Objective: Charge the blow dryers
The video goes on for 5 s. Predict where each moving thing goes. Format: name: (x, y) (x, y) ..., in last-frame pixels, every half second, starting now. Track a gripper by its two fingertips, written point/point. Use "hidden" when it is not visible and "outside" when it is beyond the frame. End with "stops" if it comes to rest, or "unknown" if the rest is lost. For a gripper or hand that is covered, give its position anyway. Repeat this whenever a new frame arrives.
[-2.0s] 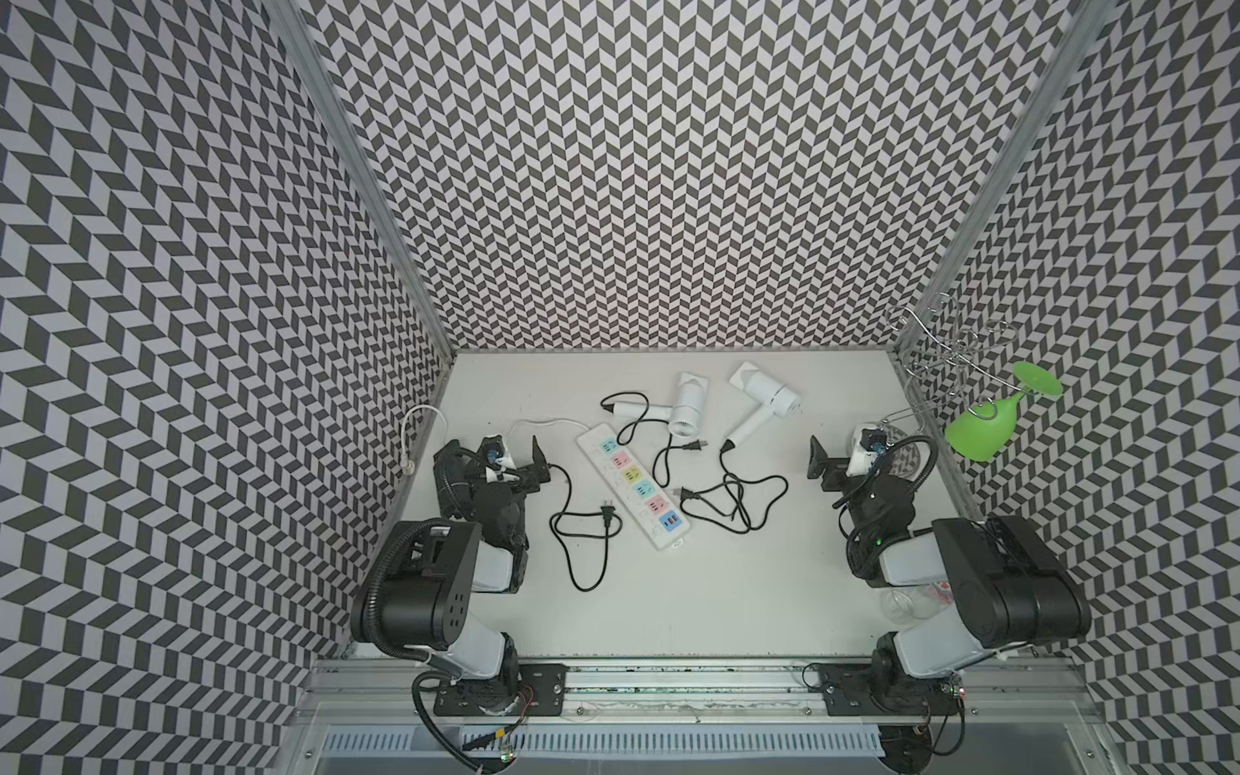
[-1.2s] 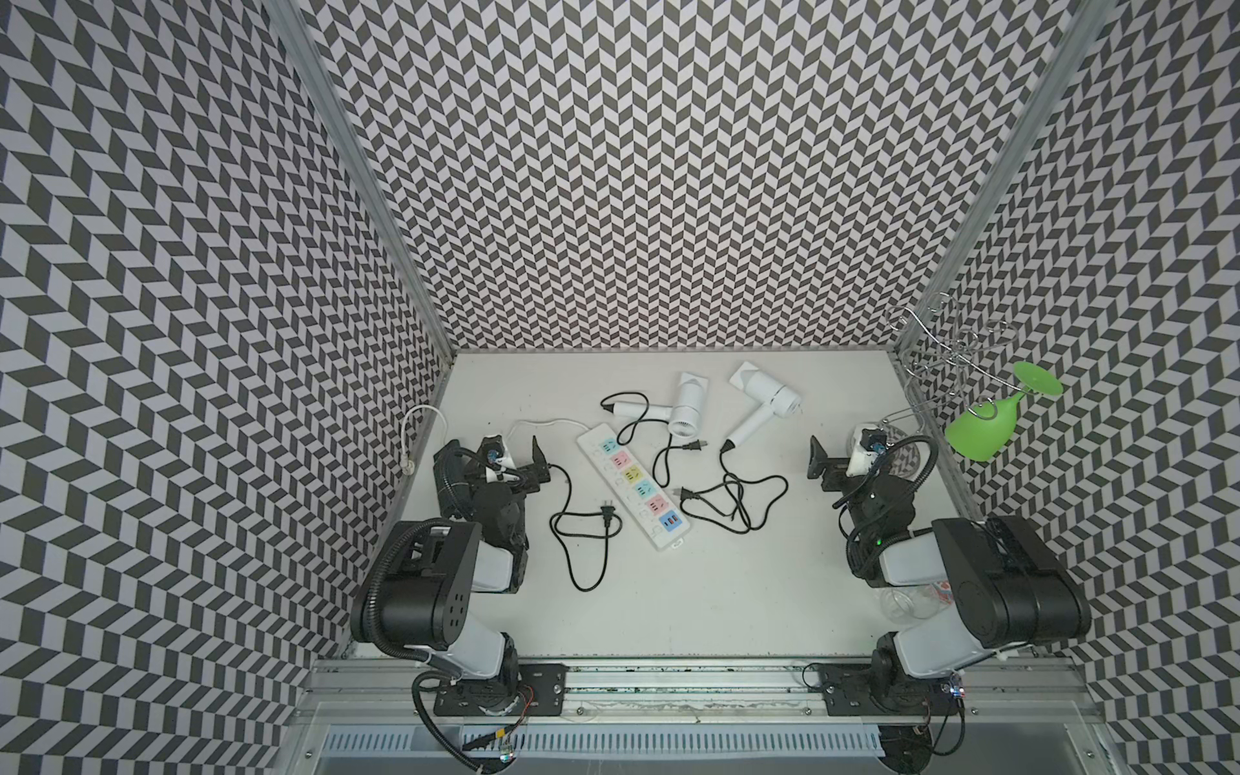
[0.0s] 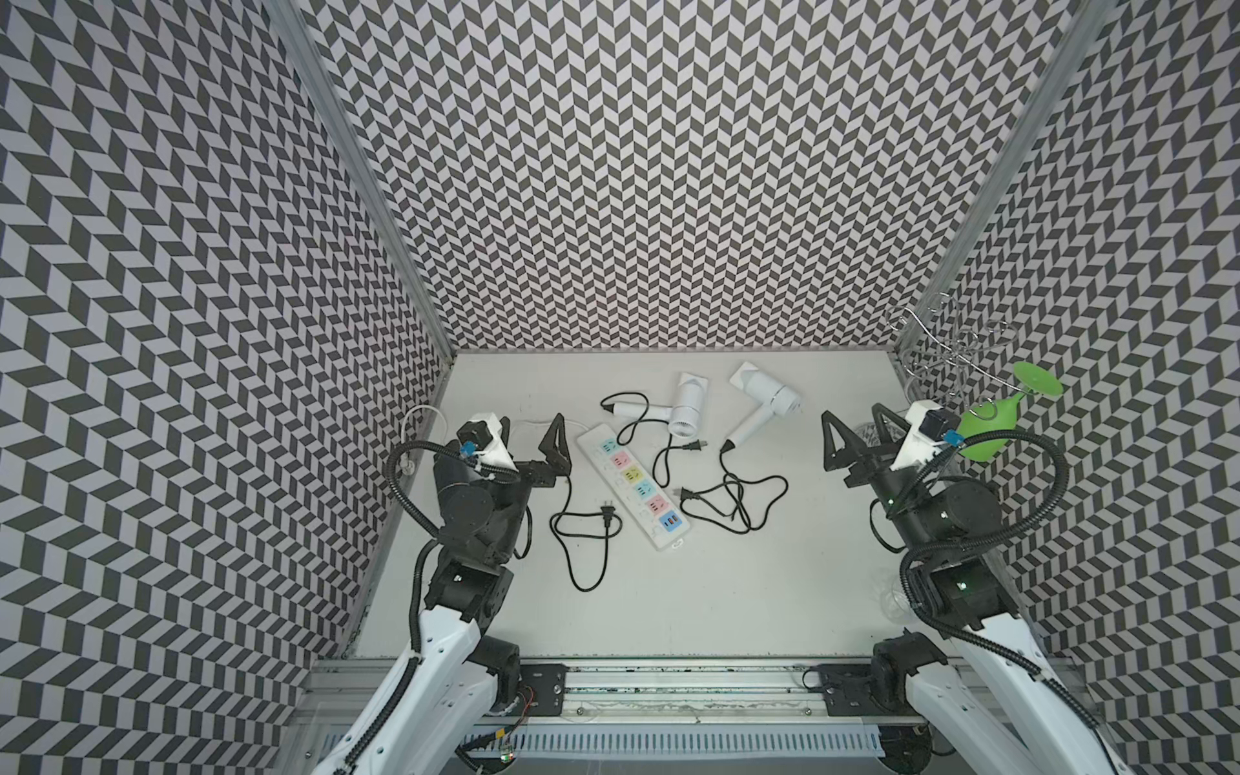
robot's left gripper: (509, 418)/(561, 415) (527, 483)/(564, 463) (550, 501)/(575, 475) (576, 522)/(595, 495) (584, 523)/(597, 503) (592, 517)/(597, 510) (588, 499)/(590, 497) (587, 489)/(589, 487) (586, 474)/(587, 472) (584, 469)/(586, 468) (576, 465)/(577, 463)
robot's right gripper: (825, 412)/(872, 407) (805, 441)/(845, 441) (778, 452)/(813, 451) (773, 452)/(807, 451) (767, 455)/(800, 454) (762, 457)/(795, 455) (735, 464)/(765, 456) (686, 504)/(700, 494) (644, 492)/(655, 493) (618, 484)/(631, 486) (626, 509)/(644, 511)

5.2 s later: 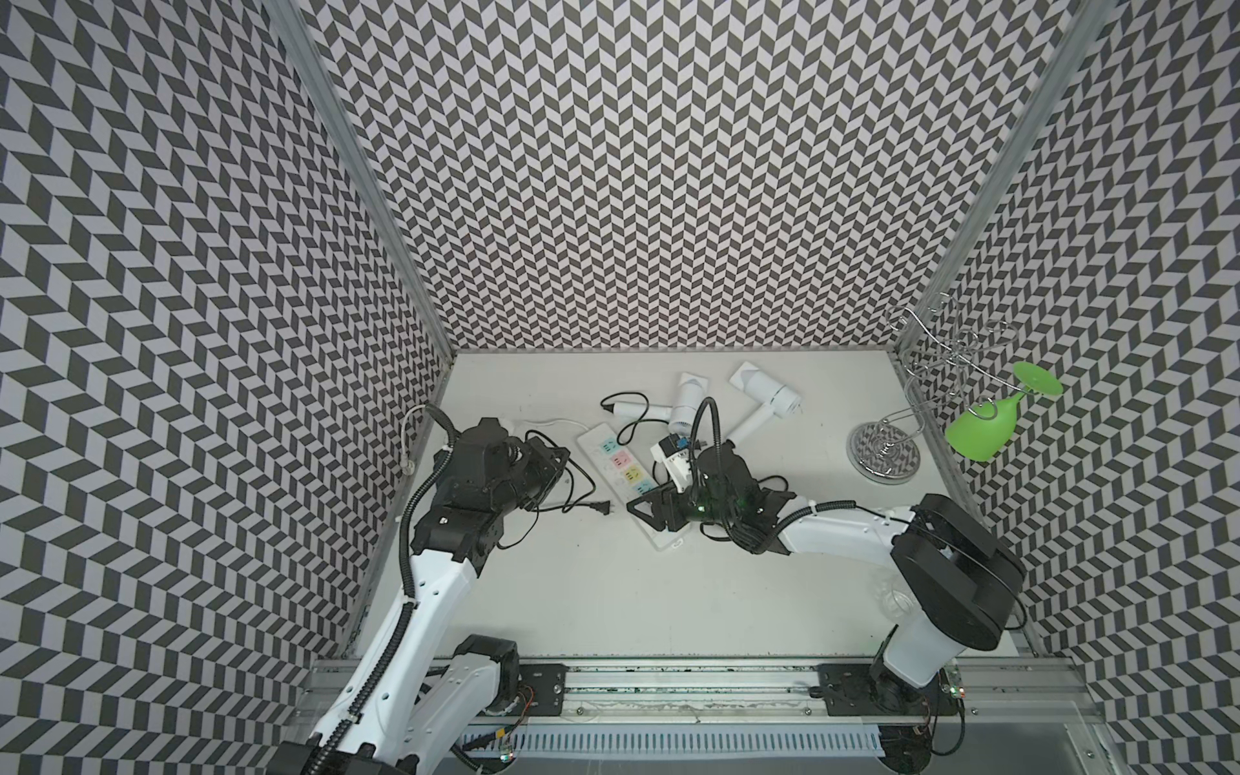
black plug of dark dryer: (601, 508) (595, 496) (589, 483) (586, 480) (584, 482) (583, 485) (583, 486) (583, 486) (594, 458) (627, 417) (633, 438)
robot's left gripper: (567, 453)/(569, 451) (569, 427)/(570, 425) (576, 420)/(577, 419) (573, 422)/(574, 422) (571, 422)/(572, 422) (572, 425)/(573, 425) (573, 426)/(573, 426) (573, 427)/(573, 427) (561, 431)/(562, 431) (526, 434)/(528, 433) (518, 395)/(519, 393)
robot's right gripper: (627, 507)/(643, 498) (609, 490)/(621, 469) (574, 483)/(586, 465) (563, 485)/(570, 474) (563, 487)/(572, 475) (571, 500)/(580, 486) (573, 501)/(582, 488) (575, 499)/(578, 494) (590, 468)/(594, 464) (626, 417)/(631, 415) (634, 439)/(638, 436)

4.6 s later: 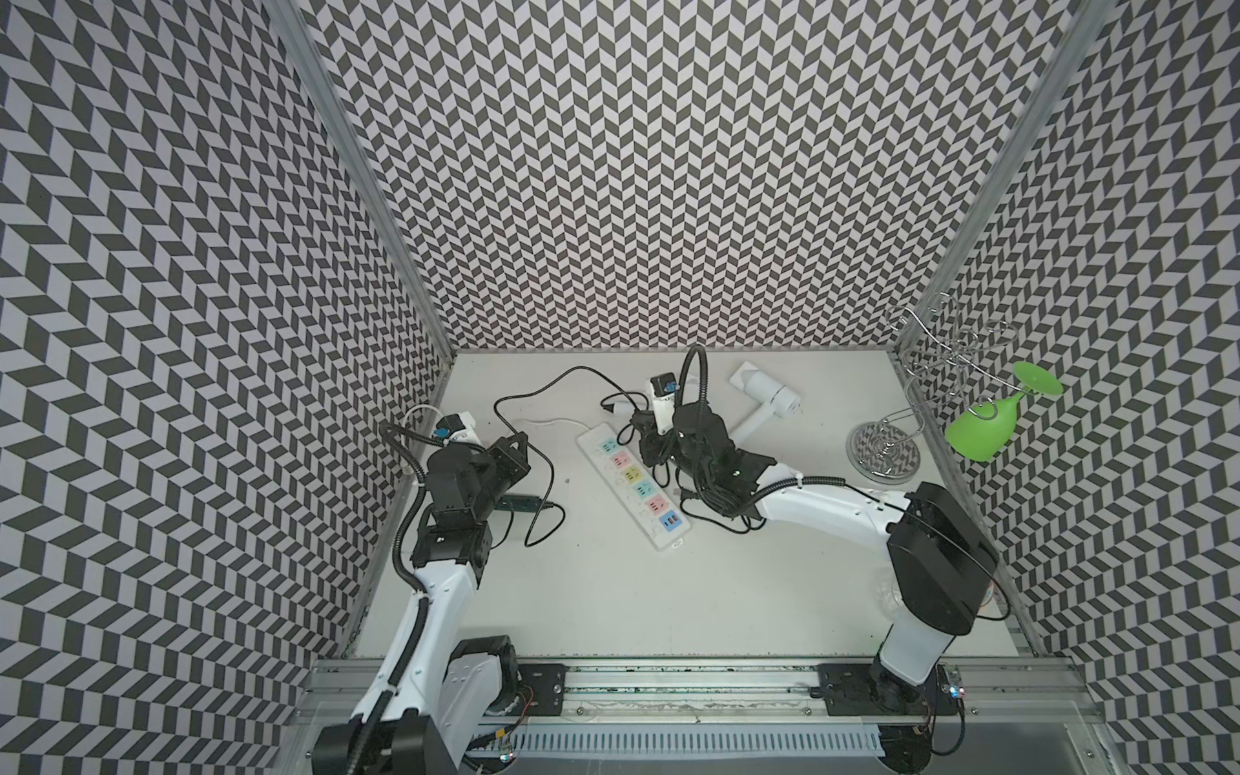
white power strip: (634, 484) (634, 484) (634, 484) (634, 484) (634, 484) (634, 484) (634, 484) (640, 493) (648, 504) stops
black plug of dark dryer: (637, 417) (632, 444) (631, 444) (627, 452) (625, 458) (628, 454) (632, 449) (635, 456) (634, 469) stops
robot's left gripper: (522, 435)/(524, 434) (520, 368)/(521, 367) (541, 371)/(553, 363) (530, 374)/(552, 358) (547, 419)/(568, 404) (564, 399)/(584, 385) (589, 412)/(607, 400) (604, 423)/(622, 413) (612, 437)/(630, 429) (594, 423)/(616, 415) (580, 431)/(611, 416)
robot's right gripper: (635, 416)/(640, 414) (631, 440)/(636, 437) (630, 441)/(633, 438) (629, 452)/(632, 450) (620, 450)/(624, 448) (629, 450)/(632, 448) (632, 446)/(636, 444) (635, 453)/(639, 451) (633, 469)/(636, 466) stops

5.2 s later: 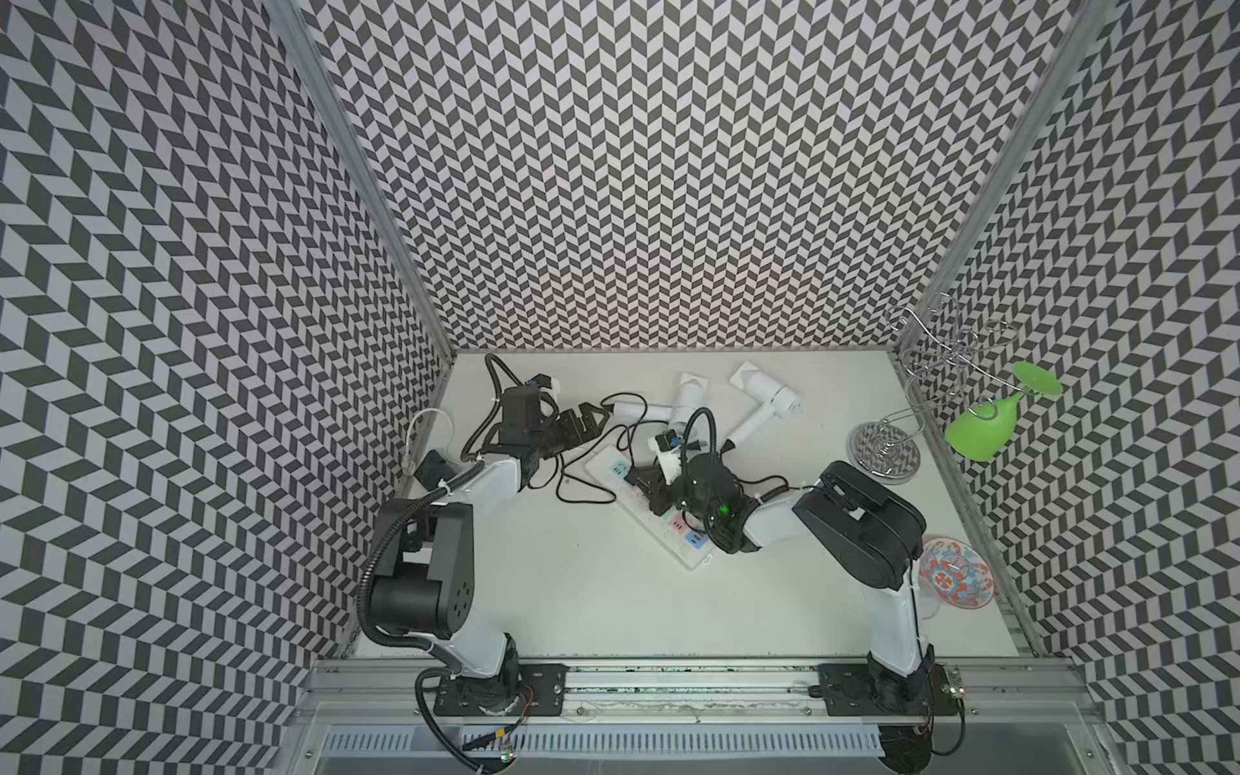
robot's left gripper: (578, 429)/(610, 414) (578, 431)/(610, 416) (578, 431)/(611, 417) (578, 434)/(610, 419) (577, 434)/(610, 420) (574, 438)/(607, 422) (578, 430)/(610, 416) (575, 461)/(607, 450) (578, 516)/(605, 502) stops
robot's right gripper: (630, 474)/(634, 471) (632, 473)/(635, 470) (630, 477)/(633, 474) (626, 479)/(630, 475) (626, 485)/(630, 482) (625, 483)/(628, 480) (620, 492)/(635, 480) (659, 492)/(692, 468) (696, 510)/(728, 492) (684, 539)/(711, 525) (661, 559)/(682, 544)

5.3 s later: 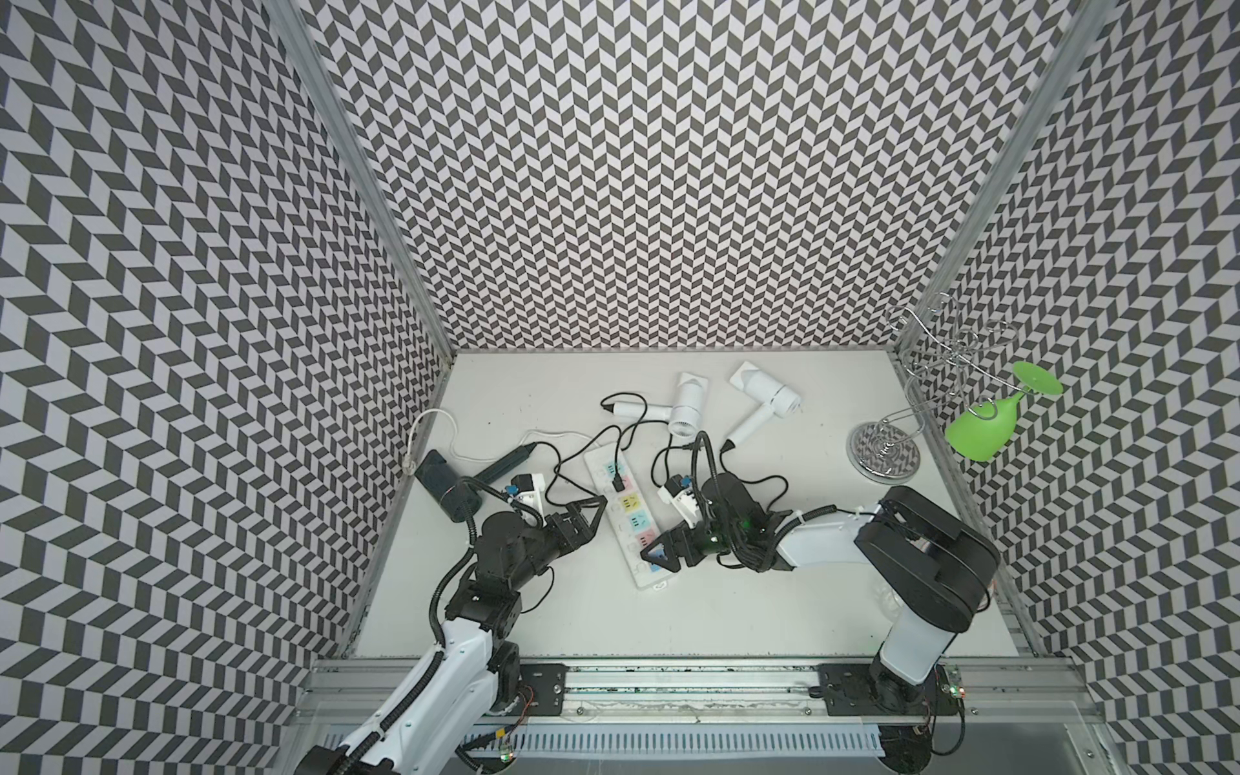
robot's left gripper: (581, 513)/(606, 500) (571, 504)/(599, 492) (564, 508)/(595, 496) (563, 507)/(596, 497) (595, 492)/(632, 491) (641, 448)/(688, 455) (658, 442)/(703, 451) (648, 455)/(679, 459) (653, 460)/(669, 463) (657, 464)/(660, 464) (657, 450)/(659, 450)
robot's right gripper: (641, 556)/(662, 542) (620, 556)/(641, 540) (663, 540)/(689, 514) (714, 492)/(751, 477) (757, 472)/(797, 472) (777, 476)/(817, 487) stops

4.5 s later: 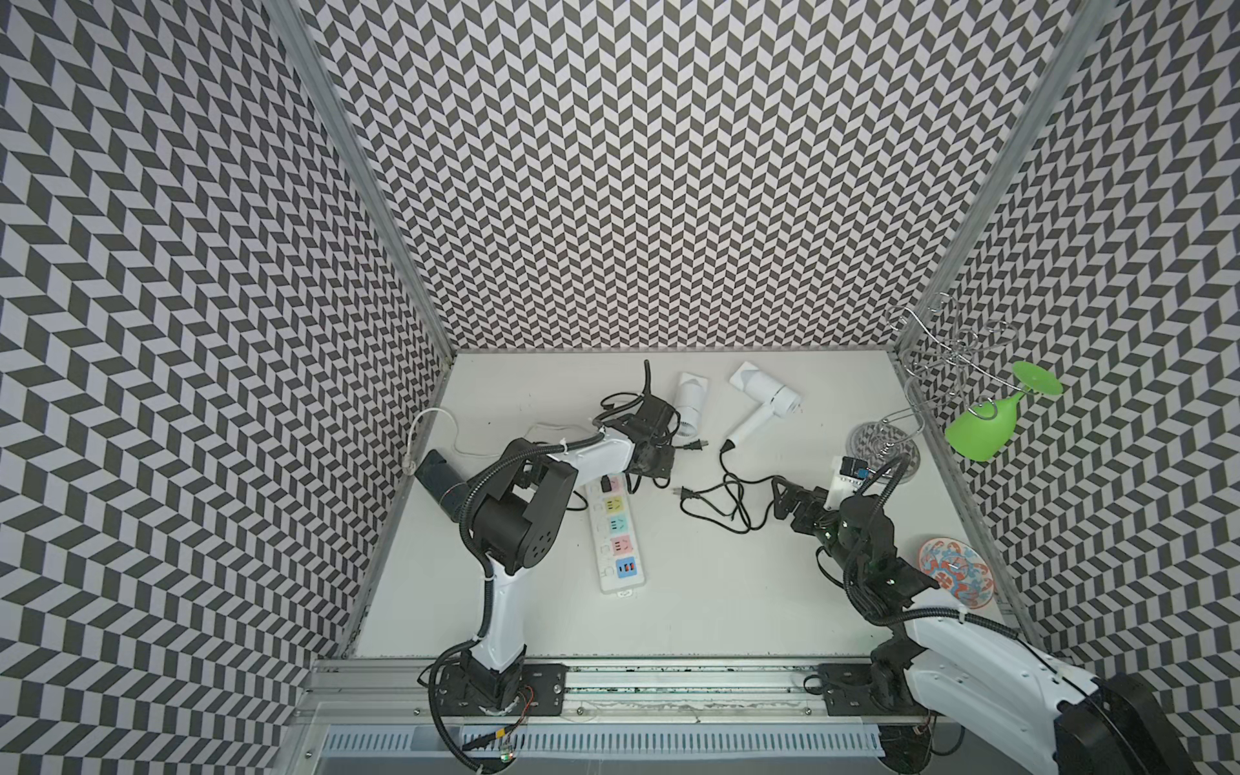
black plug of white dryer: (696, 446) (694, 436) (700, 419) (698, 433) (703, 461) (695, 469) (692, 475) (690, 472) (689, 470) (687, 471) (699, 457)
robot's left gripper: (657, 464)/(660, 464) (657, 450)/(659, 450) (655, 431)/(658, 432) (652, 437)/(654, 438) (651, 447)/(652, 449) (652, 441)/(653, 444) (656, 440)/(657, 442) (657, 441)/(658, 443) (659, 438)/(660, 440) (656, 415)/(667, 450) (629, 388)/(665, 431)
robot's right gripper: (775, 479)/(815, 490) (772, 481)/(812, 491) (755, 483)/(783, 480) (733, 451)/(758, 443) (715, 446)/(736, 438) (704, 461)/(723, 451) (694, 466)/(713, 455) (683, 481)/(697, 472) (679, 480)/(687, 475) (678, 485)/(682, 482) (687, 464)/(691, 463)

